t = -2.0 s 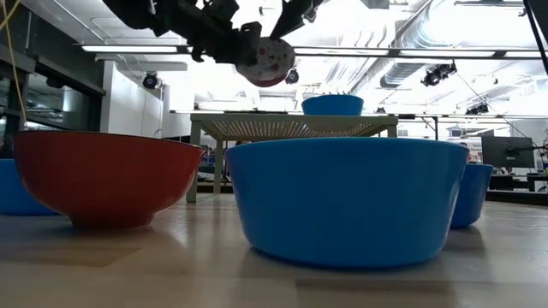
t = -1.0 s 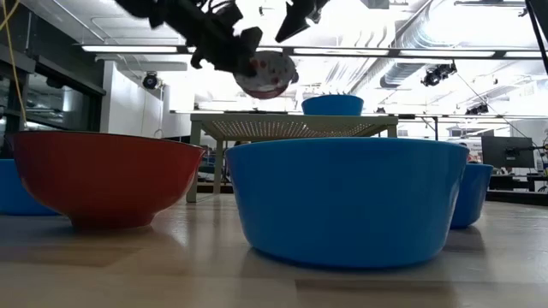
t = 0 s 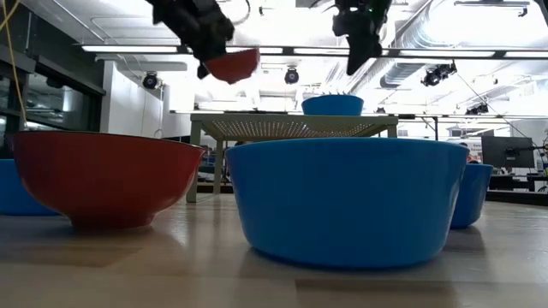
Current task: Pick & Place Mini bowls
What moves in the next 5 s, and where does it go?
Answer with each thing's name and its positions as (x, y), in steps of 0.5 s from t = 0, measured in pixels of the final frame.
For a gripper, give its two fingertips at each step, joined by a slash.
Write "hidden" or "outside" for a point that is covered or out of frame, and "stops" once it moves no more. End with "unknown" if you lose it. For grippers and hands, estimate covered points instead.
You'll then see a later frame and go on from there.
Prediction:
red mini bowl with patterned interior: (232, 66) (239, 82) (248, 86) (243, 94) (249, 101) (252, 104) stops
robot's left gripper: (236, 79)/(237, 78) (243, 92)/(244, 92) (248, 100)/(248, 100) (240, 106)/(241, 105) (244, 117)/(245, 116) (245, 120)/(248, 118) (249, 119)/(253, 115) (247, 121)/(253, 115) (248, 121)/(253, 115) (252, 118)/(257, 111) (254, 118)/(259, 111)
robot's right gripper: (349, 75)/(349, 75) (360, 80)/(360, 80) stops

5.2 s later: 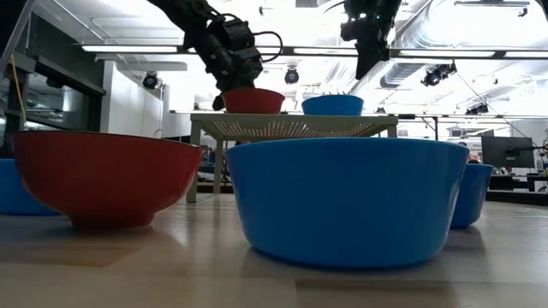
robot's left gripper: (254, 118)/(260, 110) (254, 118)/(262, 105) (255, 104)/(262, 91) (233, 94)/(237, 87) (213, 99)/(213, 93) (188, 104)/(186, 98) (146, 147)/(151, 142) (136, 164)/(142, 164) (139, 181)/(143, 180) stops
robot's right gripper: (358, 80)/(358, 80) (358, 80)/(358, 80) (359, 80)/(359, 80) (363, 81)/(363, 81) (364, 80)/(364, 80) (378, 72)/(378, 72) (387, 74)/(387, 74) stops

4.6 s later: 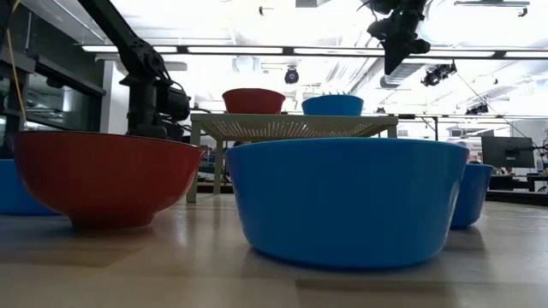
robot's left gripper: (139, 181)/(143, 180) (143, 181)/(146, 179) (139, 189)/(142, 187) (146, 181)/(148, 180) (147, 179)/(148, 178) (145, 179)/(146, 179) (145, 179)/(146, 179) (151, 179)/(152, 178) (151, 182)/(152, 182) (151, 183)/(151, 183) (154, 175)/(154, 175)

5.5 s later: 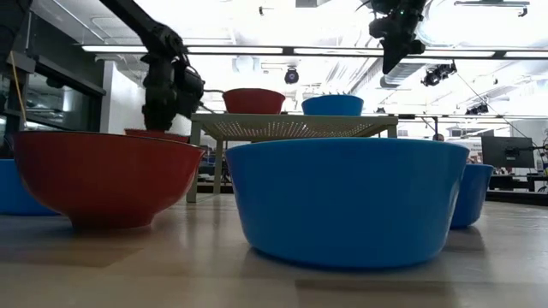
red mini bowl: (156, 145) (180, 110) (213, 82) (236, 72) (247, 70) (253, 91) (255, 98) stops
robot's left gripper: (157, 148)/(157, 148) (181, 117)/(181, 117) (211, 92)/(211, 92) (233, 83)/(233, 83) (236, 83)/(236, 83) (246, 101)/(246, 100) (242, 103)/(244, 101) (243, 99)/(245, 97) (224, 82)/(225, 80) (214, 70)/(214, 68) (215, 50)/(215, 48)

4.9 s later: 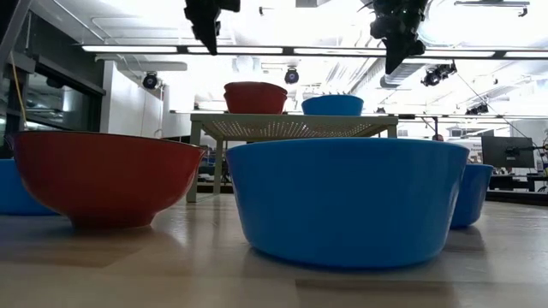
robot's left gripper: (215, 55)/(214, 53) (218, 43)/(217, 40) (180, 32)/(180, 29) (153, 54)/(152, 51) (139, 73)/(135, 70) (140, 66)/(136, 63) (145, 63)/(141, 59) (144, 61)/(139, 58) stops
robot's right gripper: (388, 74)/(388, 74) (388, 71)/(388, 71) (395, 61)/(395, 61) (433, 66)/(434, 66) (481, 40)/(481, 40) (524, 22)/(524, 22) outside outside outside outside outside

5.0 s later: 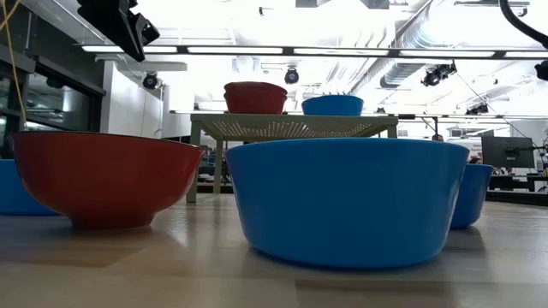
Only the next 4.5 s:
red mini bowl with patterned interior: hidden (534, 120) (460, 11) (350, 14) (314, 14) (305, 24) (302, 27) (294, 28) (287, 32) (272, 49)
robot's left gripper: (142, 60)/(137, 56) (142, 58)/(137, 54) (157, 49)/(153, 45) (217, 2)/outside (250, 14)/(252, 11) (266, 20)/(277, 13) (273, 22)/(289, 19) (270, 27)/(284, 29) (262, 35)/(271, 37) (261, 40)/(261, 41)
robot's right gripper: outside outside (477, 21)/(477, 22) (368, 25)/(368, 25) (328, 14)/(328, 14) (320, 27)/(320, 27) (315, 28)/(315, 28) (305, 28)/(305, 28) (302, 27)/(302, 27) (297, 19)/(297, 19)

